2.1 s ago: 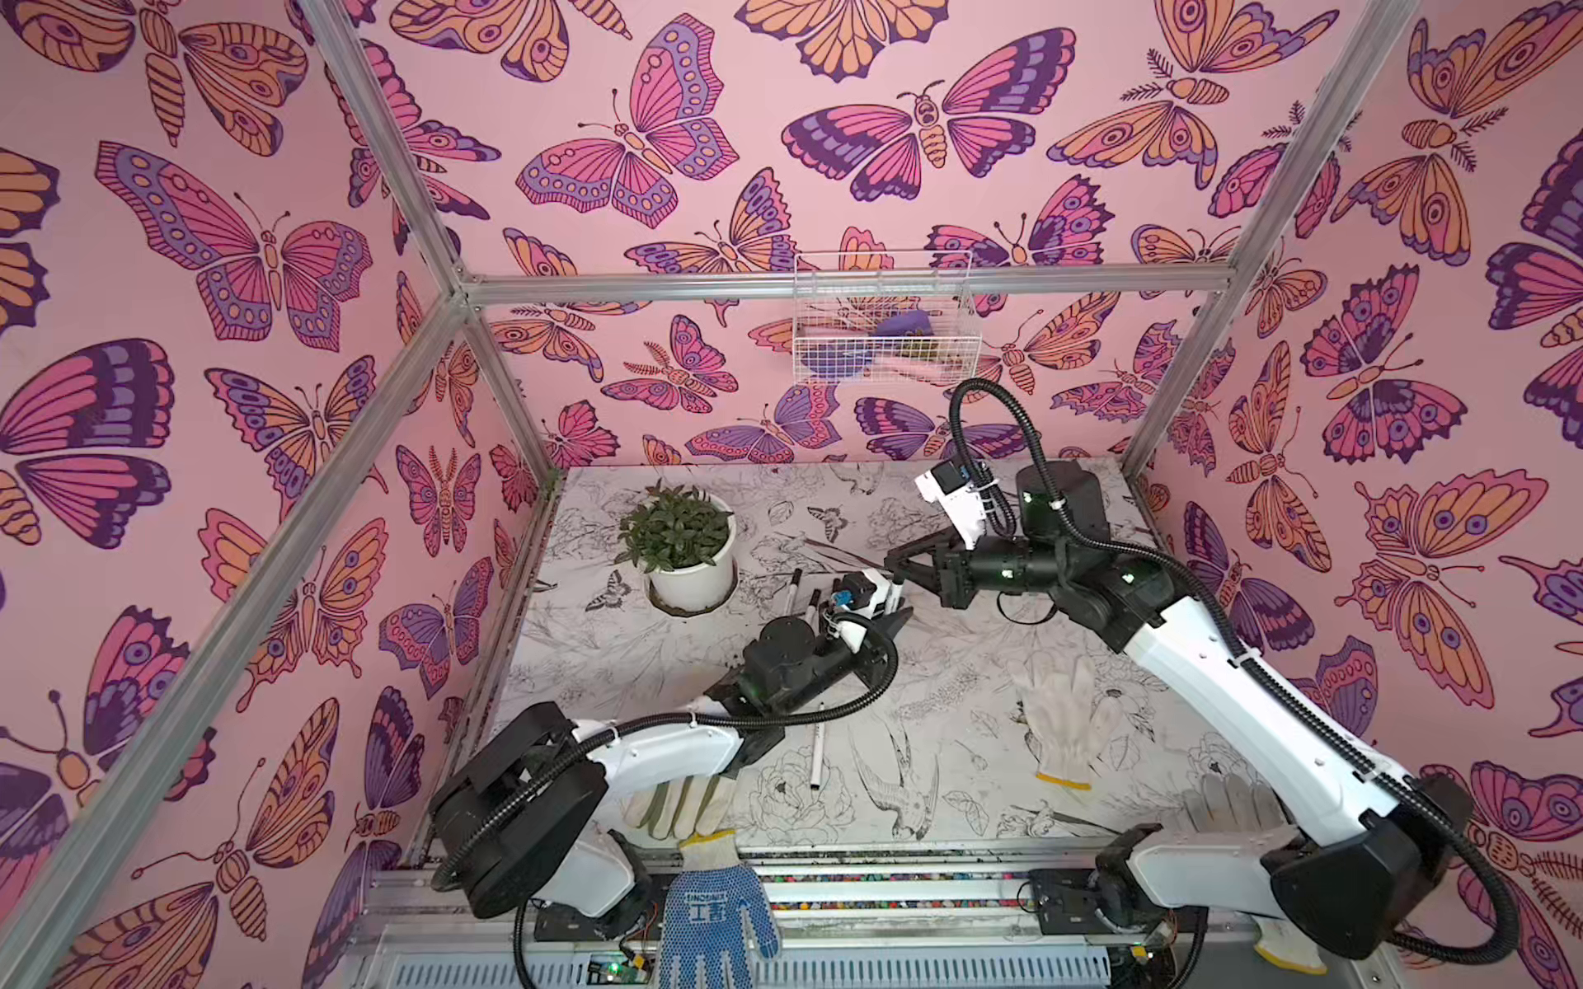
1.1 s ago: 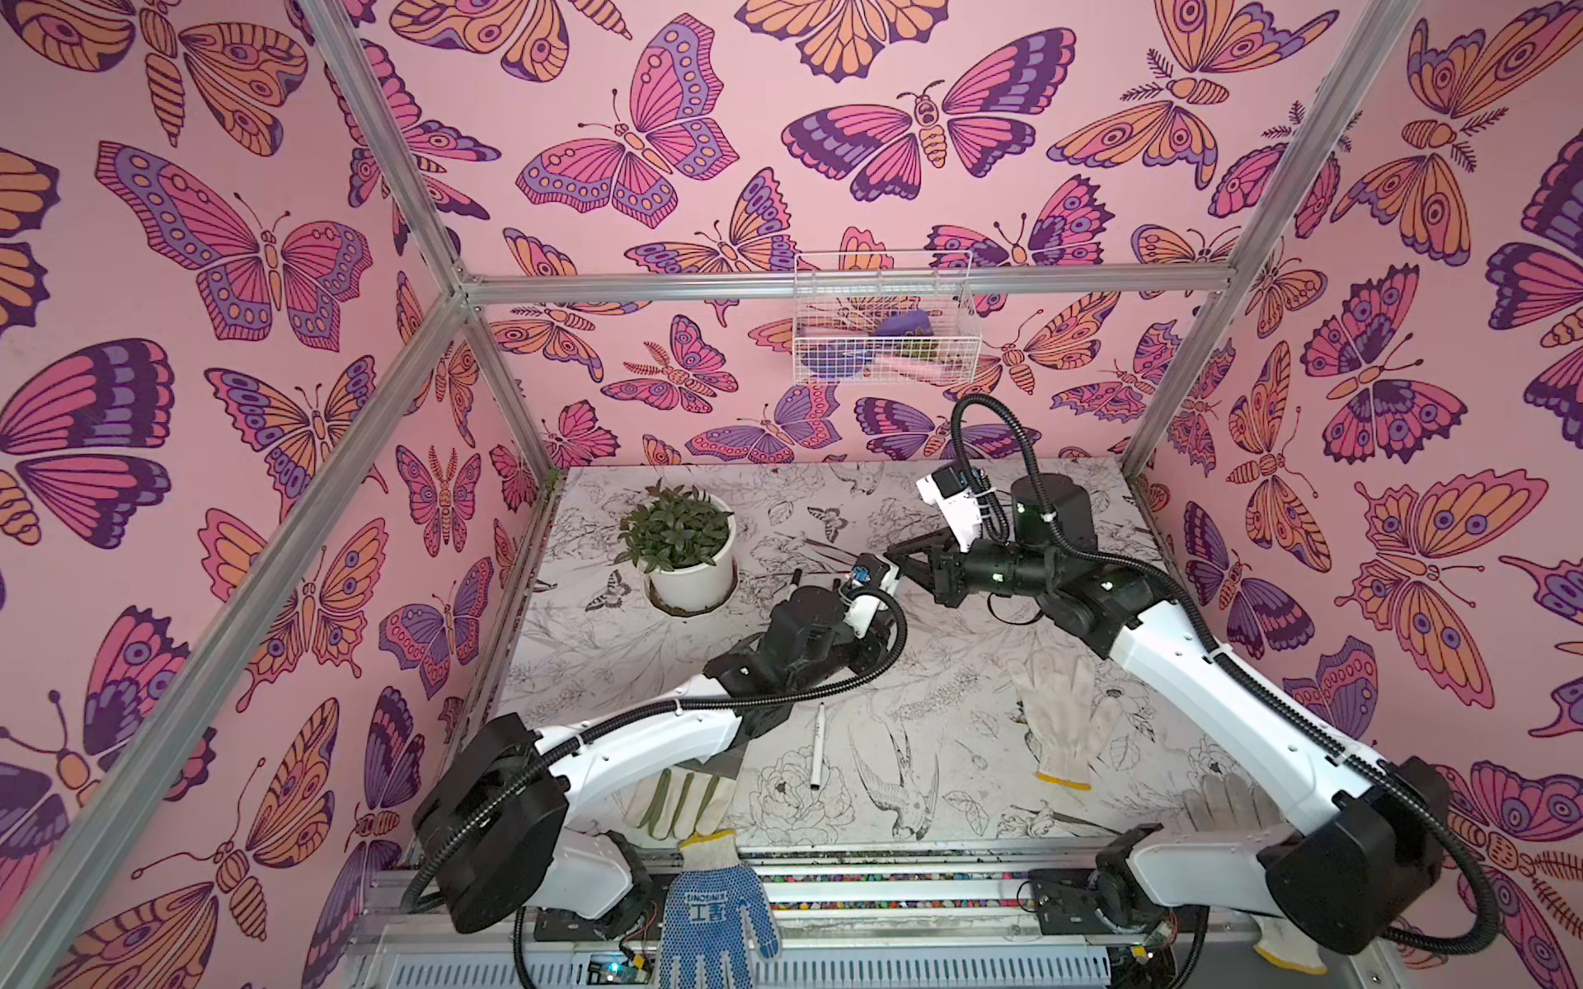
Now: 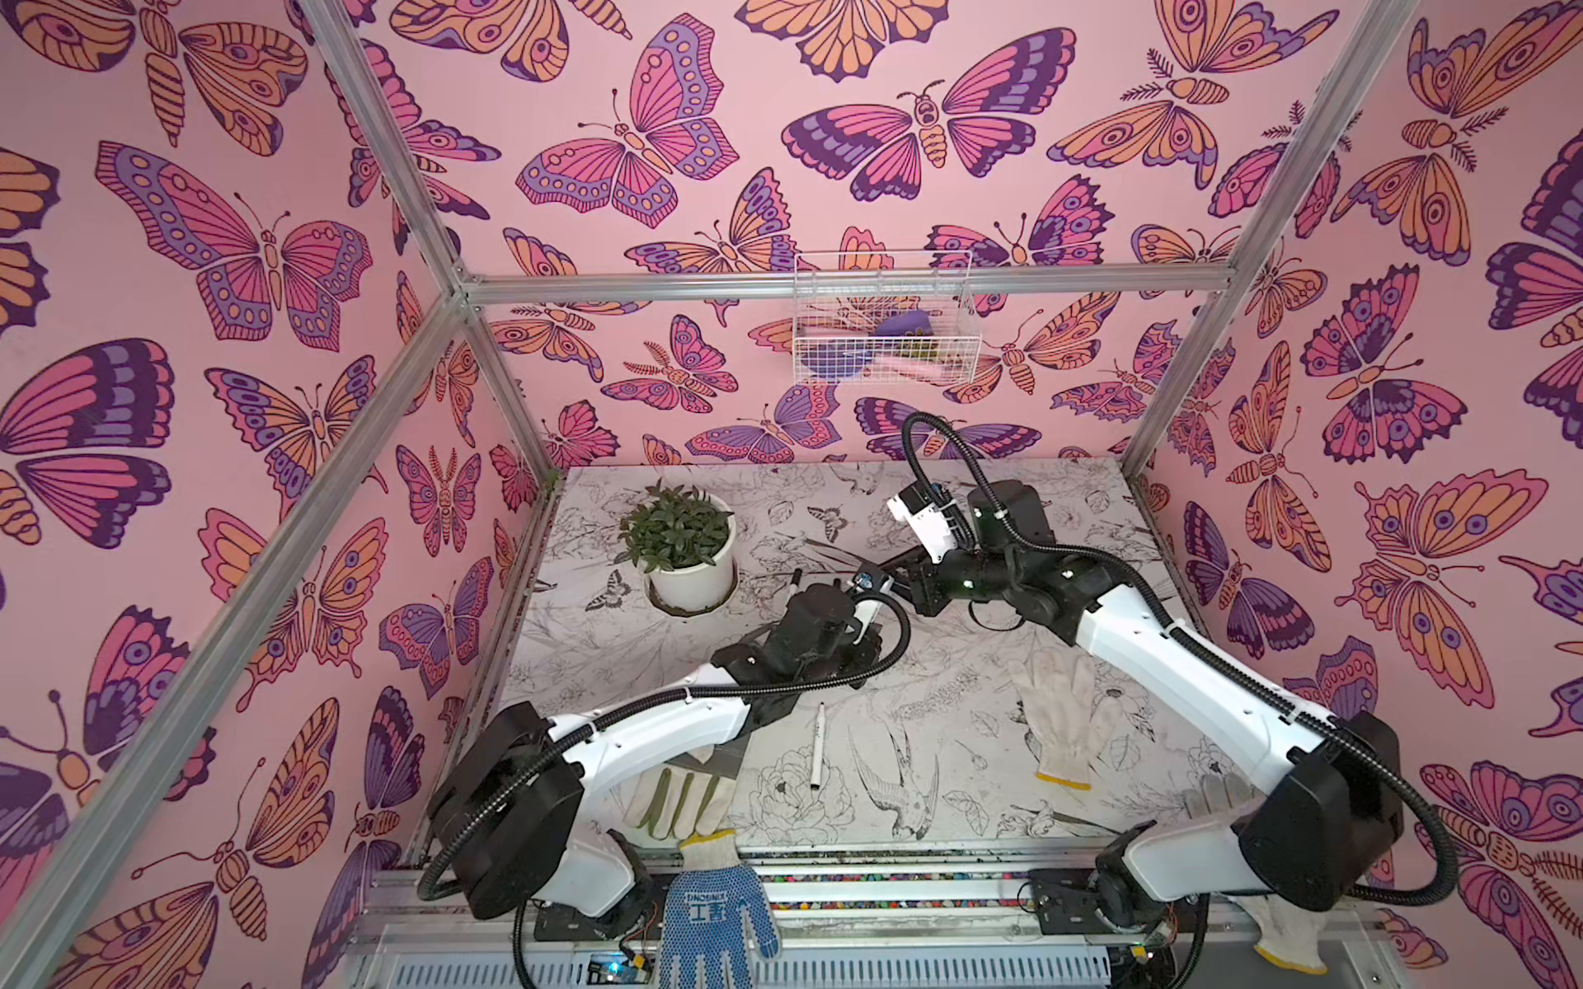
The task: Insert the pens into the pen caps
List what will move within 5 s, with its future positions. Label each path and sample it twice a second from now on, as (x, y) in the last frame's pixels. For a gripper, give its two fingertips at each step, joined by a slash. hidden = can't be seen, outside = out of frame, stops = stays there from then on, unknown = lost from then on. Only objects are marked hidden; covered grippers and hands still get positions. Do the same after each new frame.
white marker pen: (881, 601) (891, 594) (887, 600) (874, 616) (859, 628) (840, 629) (822, 630) (806, 630) (806, 630) (806, 630) hidden
white marker pen: (819, 744) (819, 744) (819, 744) (819, 744) (819, 744) (819, 744) (819, 744) (816, 740) (801, 721) (818, 667) (864, 606)
black pen cap: (890, 571) (901, 568) (899, 574) (887, 588) (874, 598) (852, 598) (831, 598) (814, 598) (814, 598) (814, 598) hidden
left gripper: (868, 611)/(886, 621) (877, 607)/(894, 617) (874, 614)/(891, 624) (862, 627)/(880, 637) (850, 638)/(868, 648) (834, 639)/(852, 648) (817, 640)/(836, 648) (802, 649)/(822, 656) (792, 691)/(812, 699) (814, 671)/(830, 679) (862, 603)/(872, 613)
right gripper: (881, 566)/(886, 579) (893, 561)/(898, 573) (904, 546)/(908, 558) (914, 526)/(918, 535) (923, 512)/(925, 520) (924, 526)/(925, 534) (924, 540)/(925, 548) (925, 552)/(925, 559) (927, 555)/(927, 562) (905, 573)/(905, 582) (868, 593)/(869, 603)

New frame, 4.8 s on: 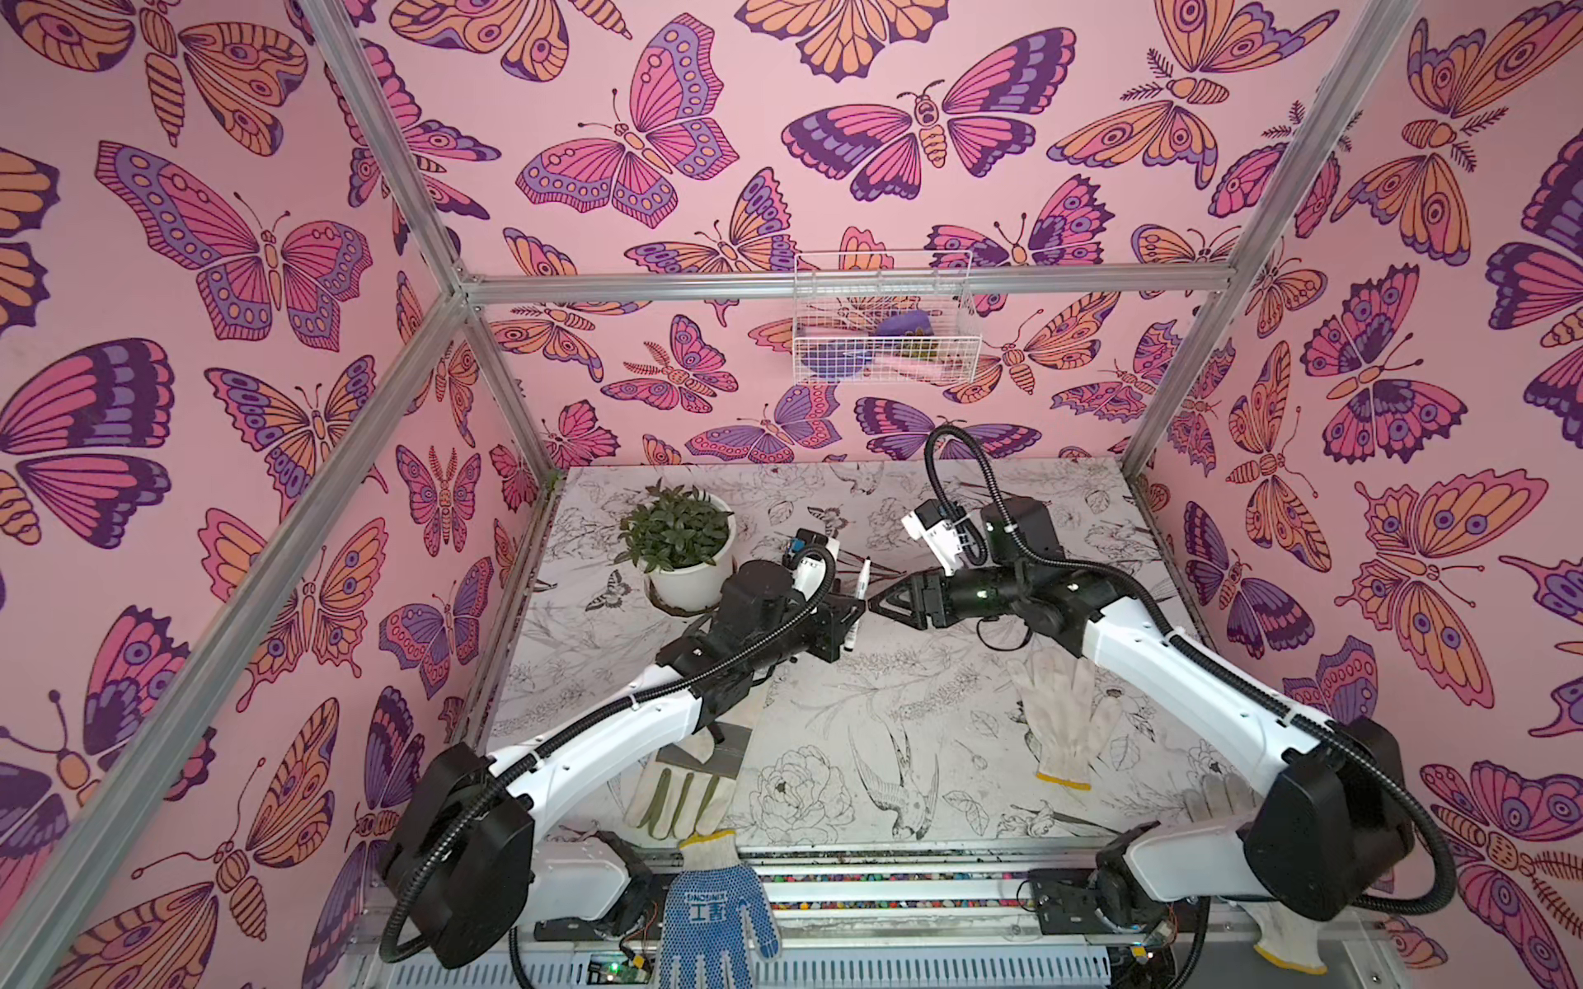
white marker pen: (858, 603) (873, 611) (876, 611) (867, 598) hidden hidden hidden hidden (782, 623) (819, 613) (829, 611)
left gripper: (856, 601)/(866, 611) (871, 606)/(881, 616) (873, 606)/(883, 616) (864, 602)/(878, 612) (756, 623)/(771, 631) (615, 667)/(630, 672) (634, 688)/(651, 695) (686, 677)/(700, 687) (787, 635)/(799, 645) (824, 626)/(834, 635) (834, 618)/(846, 628)
right gripper: (871, 598)/(871, 608) (863, 586)/(866, 596) (861, 576)/(863, 586) (857, 574)/(860, 584) (794, 639)/(802, 648) (702, 734)/(717, 742) (702, 720)/(717, 729) (732, 679)/(744, 689) (853, 539)/(853, 549) (839, 522)/(839, 532) (831, 549)/(831, 559)

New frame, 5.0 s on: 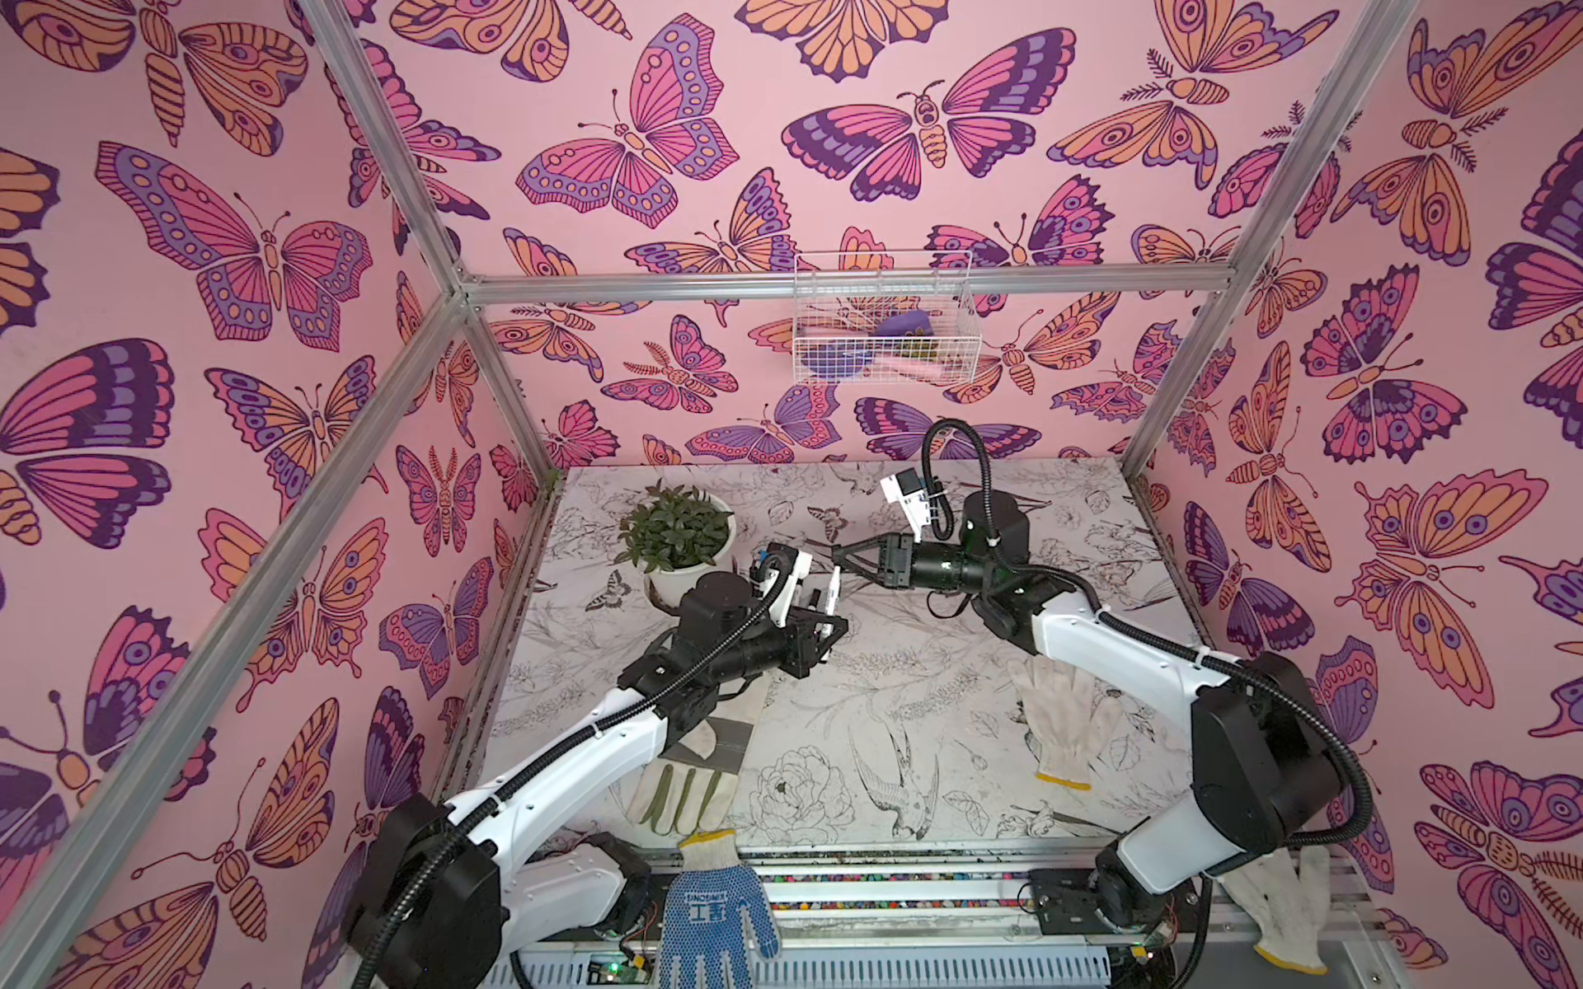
white marker pen: (829, 611) (831, 612) (833, 613) (839, 606) (847, 593) (857, 580) (874, 569) (880, 583) (883, 588) (888, 593) (889, 601)
black pen cap: (836, 554) (836, 552) (836, 550) (841, 545) (849, 537) (859, 528) (874, 515) (889, 528) (890, 538) (895, 551) (898, 562)
left gripper: (834, 618)/(846, 628) (836, 619)/(848, 629) (838, 620)/(850, 630) (843, 612)/(856, 622) (852, 598)/(864, 607) (863, 583)/(875, 592) (881, 571)/(894, 581) (885, 585)/(898, 595) (888, 591)/(902, 600) stops
right gripper: (831, 549)/(831, 559) (831, 546)/(831, 556) (831, 543)/(831, 553) (836, 537)/(836, 547) (844, 530)/(844, 540) (854, 521)/(854, 531) (869, 509)/(869, 519) (885, 521)/(885, 531) (888, 531)/(888, 541) (893, 543)/(893, 553) (894, 553)/(894, 564)

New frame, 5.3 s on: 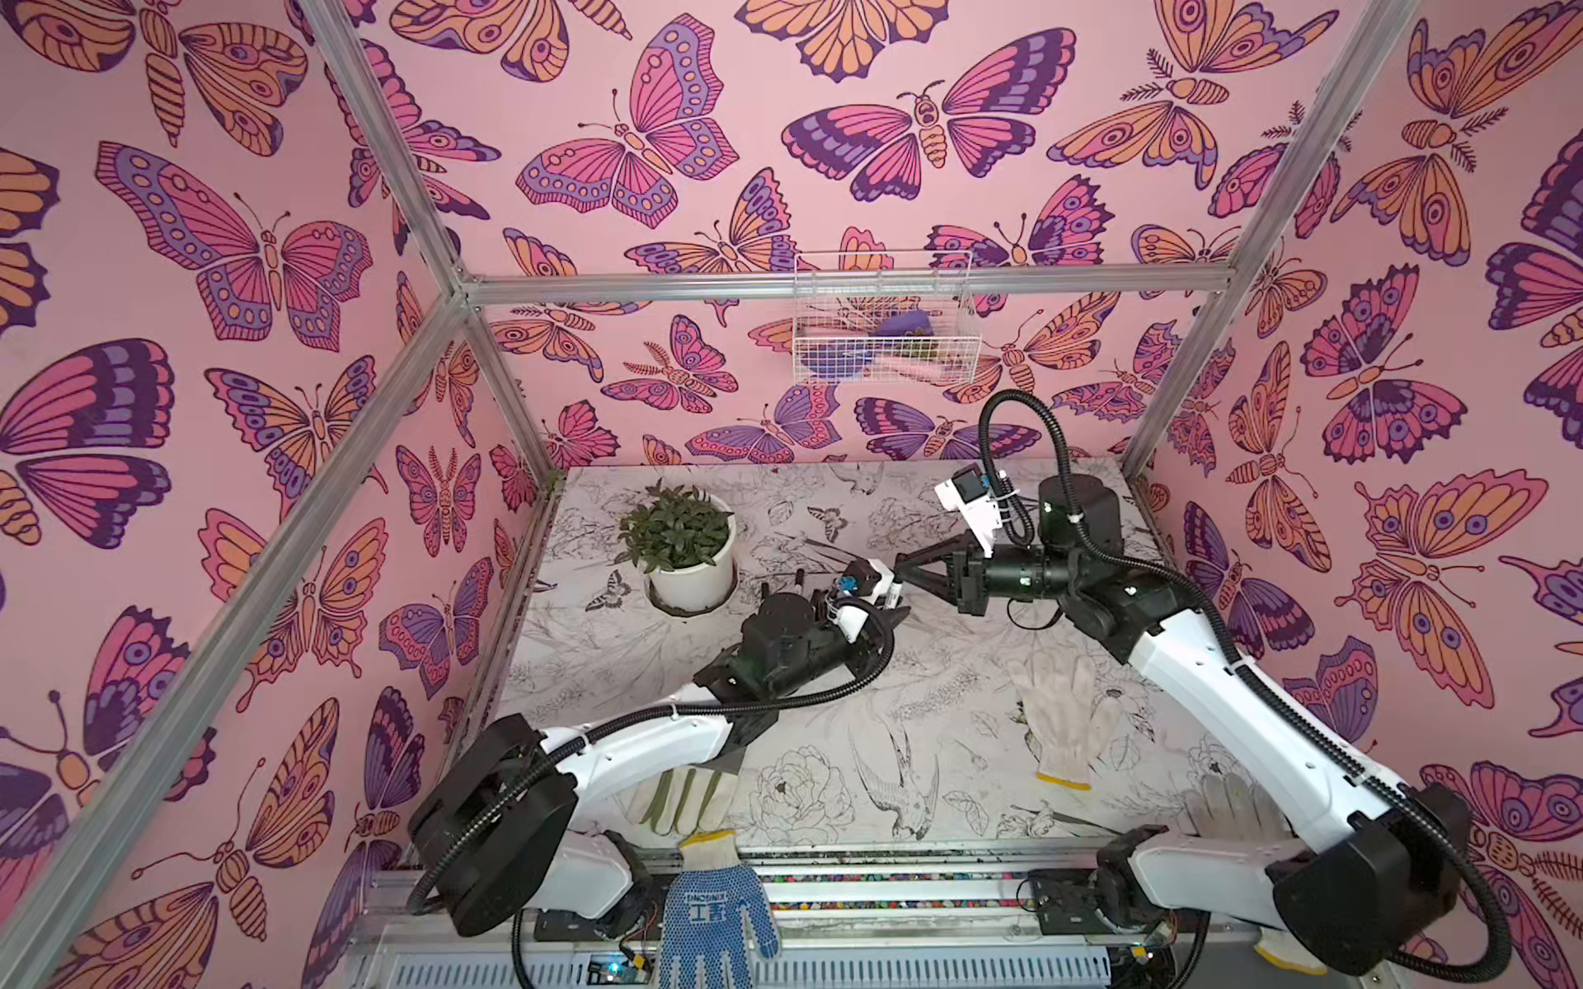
left gripper: (888, 603)/(908, 613) (884, 596)/(903, 603) (878, 585)/(896, 592) (877, 587)/(895, 595) (878, 598)/(897, 607) (880, 609)/(900, 618) (879, 611)/(899, 621) (877, 615)/(895, 625) (883, 618)/(902, 628) (903, 623)/(923, 631) (908, 630)/(927, 638)

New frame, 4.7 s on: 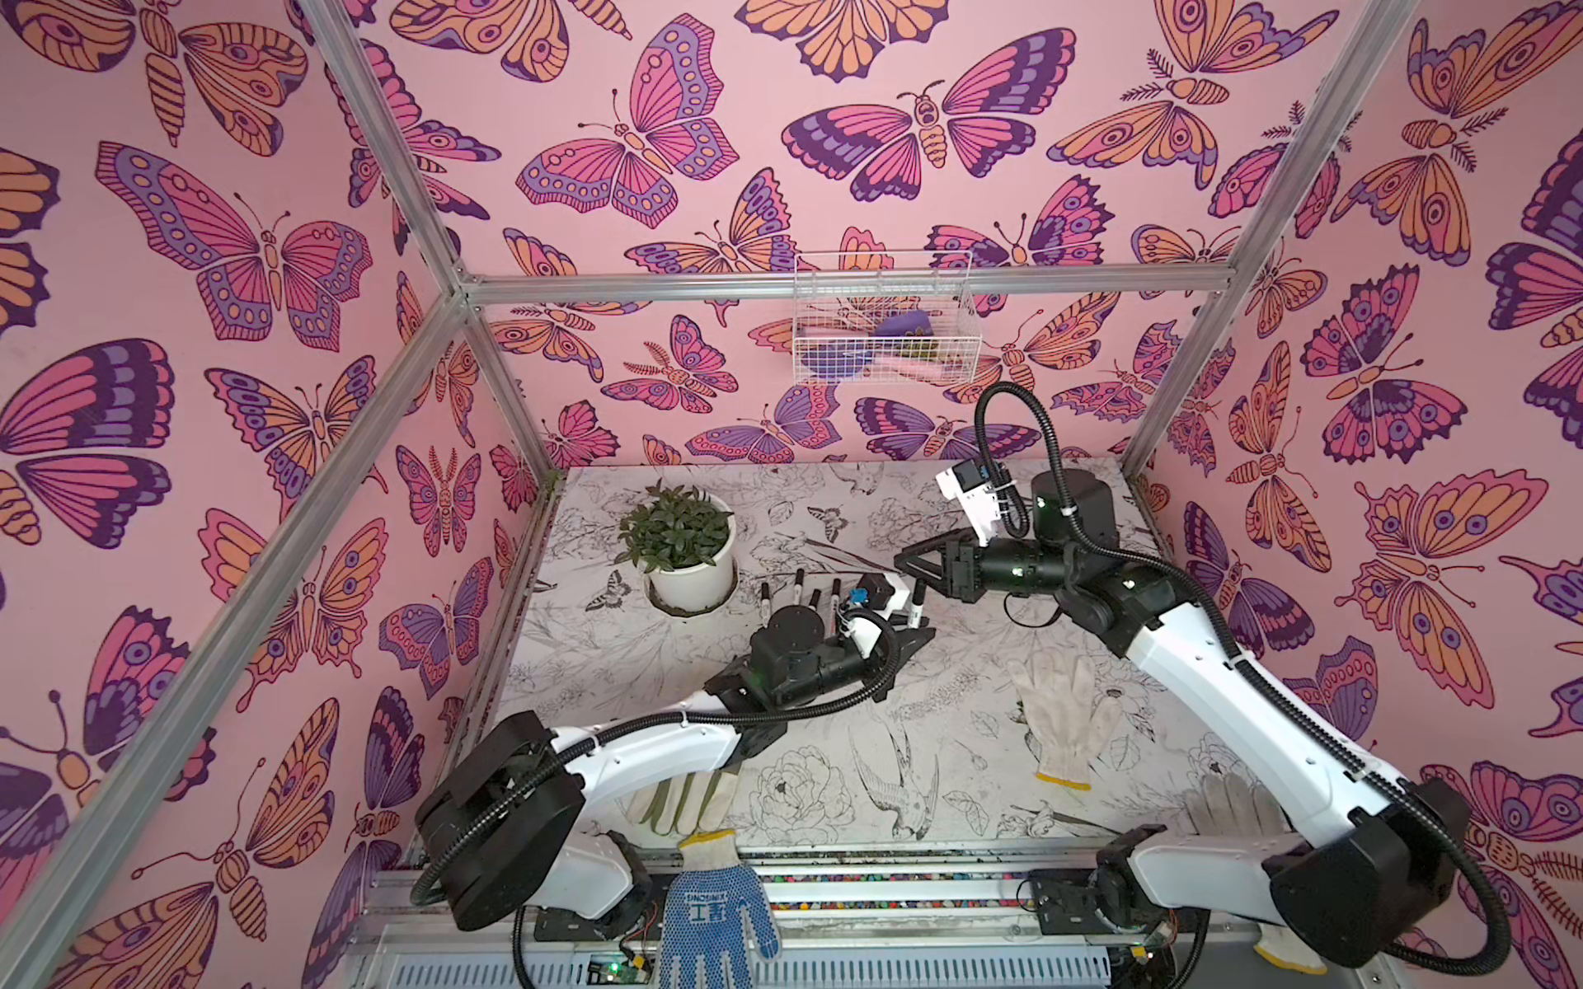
white marker pen: (915, 616) (908, 629) (908, 626) (908, 628) (896, 610) (887, 604) (878, 598) (866, 579) hidden hidden hidden
black pen cap: (913, 574) (914, 595) (913, 594) (913, 596) (909, 584) (902, 575) (893, 571) (866, 541) hidden hidden hidden
left gripper: (913, 626)/(933, 633) (907, 630)/(927, 639) (905, 631)/(924, 641) (903, 633)/(923, 643) (887, 623)/(907, 633) (875, 621)/(893, 630) (866, 616)/(883, 626) (861, 581)/(878, 586) (801, 658)/(821, 663) (777, 659)/(797, 664) (769, 651)/(789, 656)
right gripper: (895, 554)/(898, 566) (917, 555)/(918, 566) (913, 572)/(913, 585) (909, 582)/(909, 594) (904, 578)/(906, 592) (897, 570)/(901, 587) (888, 566)/(890, 581) (886, 588)/(886, 598) (947, 509)/(950, 519) (947, 522)/(948, 532) (957, 531)/(957, 541)

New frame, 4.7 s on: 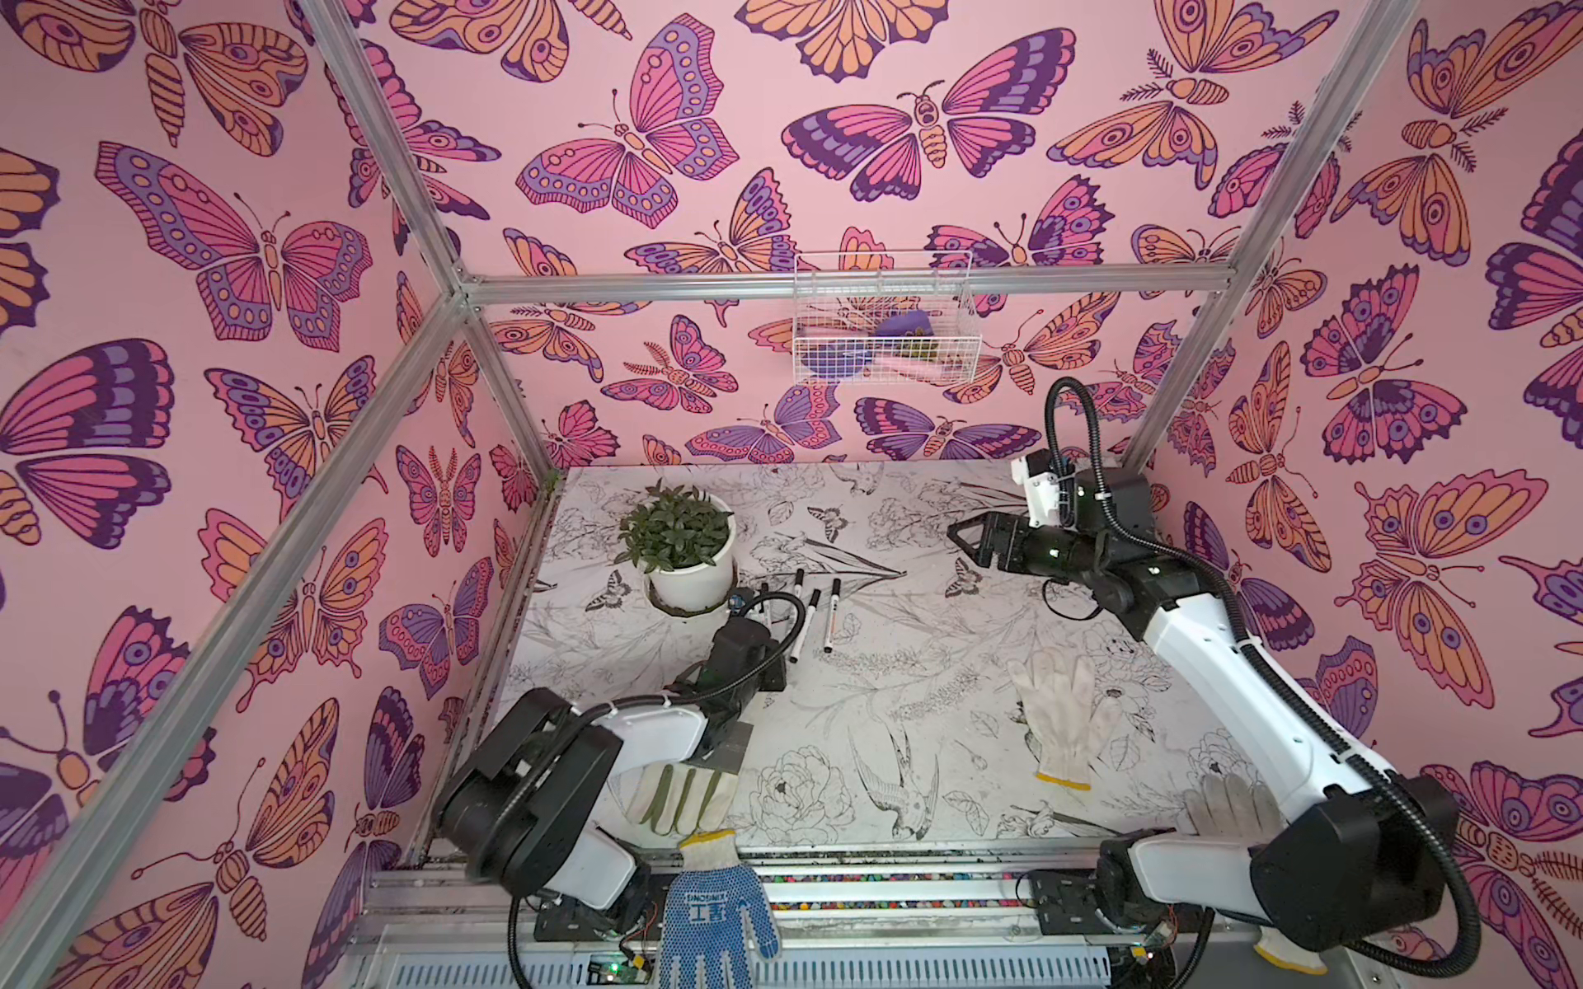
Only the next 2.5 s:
left gripper: (767, 660)/(787, 665) (770, 646)/(791, 649) (774, 631)/(796, 634) (648, 617)/(667, 618) (584, 627)/(602, 625) (589, 630)/(606, 628)
right gripper: (947, 527)/(947, 537) (963, 535)/(964, 544) (979, 542)/(981, 552) (1023, 613)/(1020, 633) stops

